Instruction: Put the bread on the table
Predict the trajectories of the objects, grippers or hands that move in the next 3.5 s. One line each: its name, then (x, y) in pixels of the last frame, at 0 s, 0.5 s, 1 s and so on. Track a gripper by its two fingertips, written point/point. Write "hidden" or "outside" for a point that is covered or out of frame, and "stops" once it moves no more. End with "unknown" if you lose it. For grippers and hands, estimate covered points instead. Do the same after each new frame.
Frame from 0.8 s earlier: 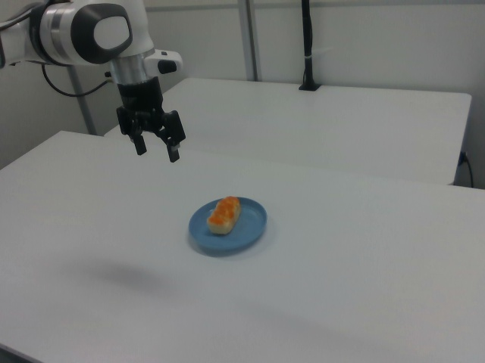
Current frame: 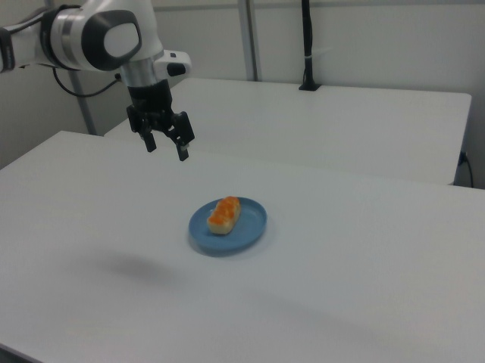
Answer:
orange-topped bread roll: (224, 216) (224, 216) (219, 219) (208, 228) (196, 236) (188, 280) (186, 302) (186, 303)
gripper: (184, 159)/(154, 152) (213, 188)/(186, 180) (235, 208)/(209, 203) (236, 213)/(225, 211) (215, 217)/(200, 216) (196, 282)/(178, 280) (207, 292)/(170, 286) (183, 181)/(147, 178)

